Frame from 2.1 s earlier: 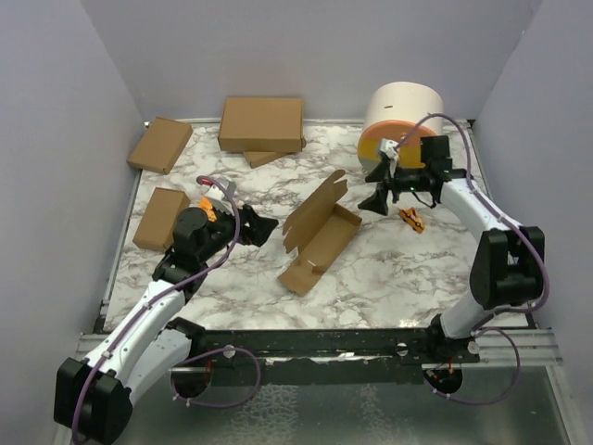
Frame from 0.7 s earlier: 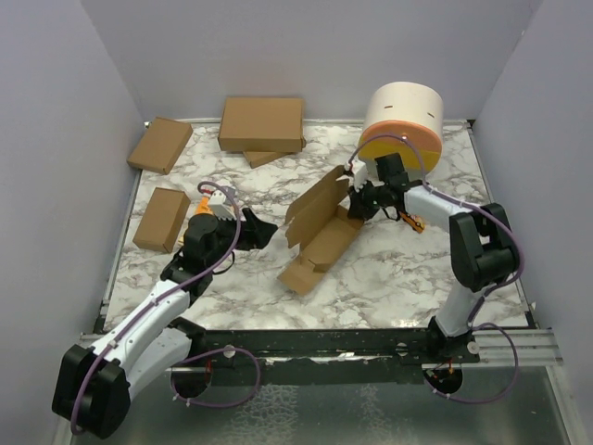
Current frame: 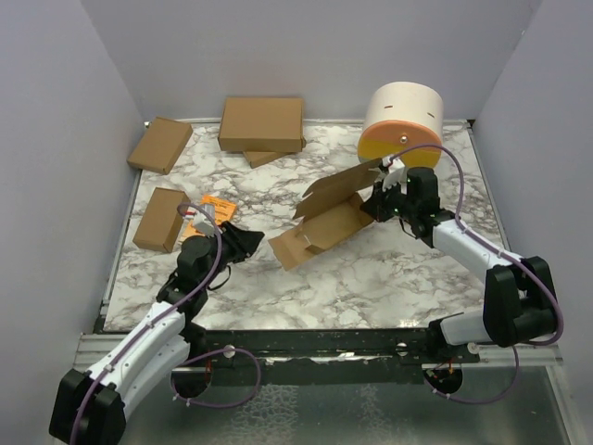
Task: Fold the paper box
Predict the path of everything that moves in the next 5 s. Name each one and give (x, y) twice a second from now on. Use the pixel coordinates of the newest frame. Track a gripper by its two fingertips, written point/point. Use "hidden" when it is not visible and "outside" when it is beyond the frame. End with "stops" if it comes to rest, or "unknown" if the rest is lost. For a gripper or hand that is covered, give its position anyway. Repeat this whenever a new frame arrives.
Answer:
robot's left gripper: (258, 235)/(263, 233) (275, 241)/(281, 239) (285, 237)/(291, 236) (285, 237)/(292, 236) (291, 234)/(298, 233) (289, 237)/(298, 235) (289, 234)/(298, 232) (290, 232)/(299, 231) (278, 227)/(291, 227) (265, 226)/(280, 226) (264, 233)/(278, 232)

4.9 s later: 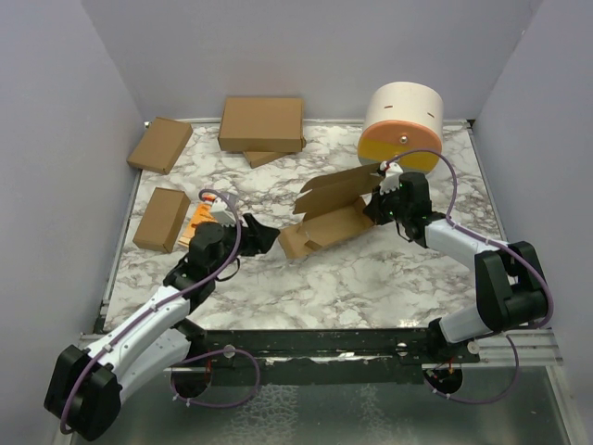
robot's left gripper: (263, 230)/(278, 230) (273, 235)/(285, 232) (282, 232)/(293, 229) (288, 230)/(298, 229) (284, 232)/(295, 233) (272, 249)/(277, 249) (276, 248)/(279, 247) (267, 218)/(267, 218) (293, 228)/(293, 228) (309, 222)/(309, 222) (310, 216)/(310, 216)

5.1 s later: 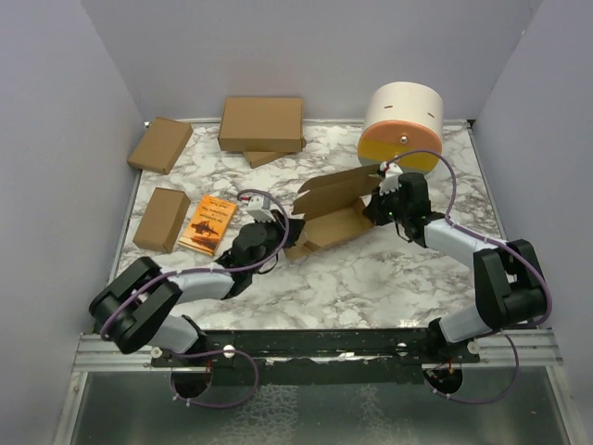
robot's left gripper: (303, 220)/(304, 220) (303, 239)/(303, 239) (319, 241)/(319, 241) (299, 234)/(308, 236) (255, 252)/(268, 249) (267, 247)/(278, 245) (282, 237)/(282, 237) (298, 228)/(298, 228) (301, 231)/(304, 230) (298, 236)/(307, 236) (298, 243)/(309, 242)

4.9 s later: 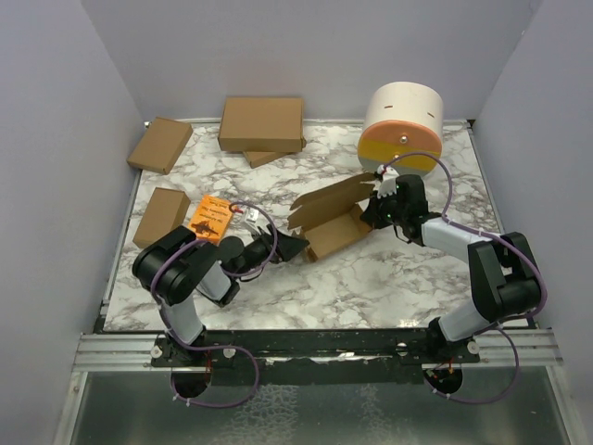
robot's left gripper: (298, 241)/(309, 241) (300, 238)/(310, 238) (293, 235)/(302, 237) (266, 218)/(281, 223) (257, 251)/(258, 251) (286, 241)/(287, 241) (295, 236)/(298, 236) (301, 236)/(307, 236) (304, 238)/(314, 236) (302, 238)/(316, 235) (297, 240)/(309, 238)

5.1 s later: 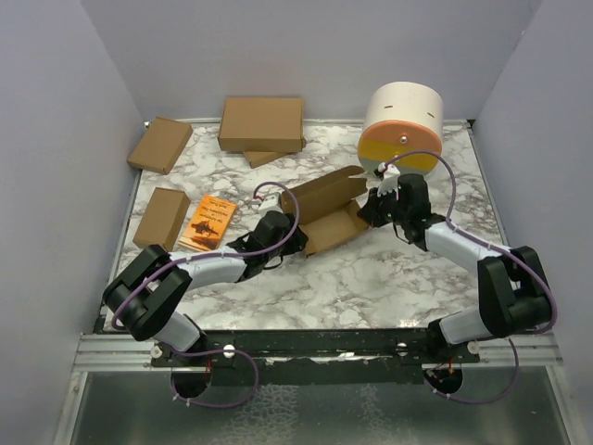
brown paper box with open lid: (326, 210) (322, 212) (322, 212) (324, 208) (326, 207) (328, 208) (327, 208) (325, 209) (317, 210) stops
robot's left gripper: (296, 240)/(306, 238) (292, 236)/(298, 234) (291, 230)/(293, 230) (289, 227)/(291, 227) (290, 227)/(291, 227) (286, 229)/(292, 229) (284, 228)/(297, 228) (283, 235)/(300, 236) (284, 237)/(301, 238) stops
robot's right gripper: (358, 213)/(359, 212) (352, 213)/(353, 213) (351, 215)/(353, 214) (350, 218)/(352, 217) (351, 220)/(352, 219) (351, 221)/(353, 221) (349, 217)/(350, 216) (347, 218)/(350, 217) (344, 216)/(347, 214) (343, 214)/(345, 212) (339, 218)/(351, 208)

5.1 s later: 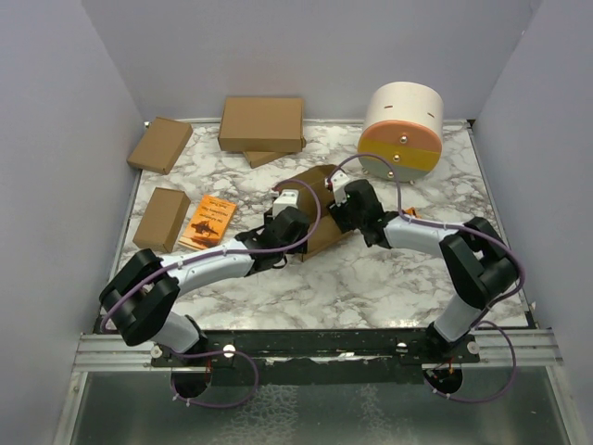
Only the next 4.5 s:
robot's left gripper: (285, 238)/(304, 239) (285, 233)/(304, 235) (274, 222)/(298, 224) (255, 207)/(281, 209) (257, 214)/(281, 217) (255, 215)/(279, 218) stops
robot's right gripper: (339, 217)/(351, 208) (346, 216)/(347, 215) (342, 219)/(354, 208) (347, 220)/(353, 213) (349, 215)/(351, 213) (346, 217)/(354, 209) (345, 212)/(350, 206) (347, 206)/(349, 204) (345, 211)/(355, 199) (345, 213)/(360, 193)

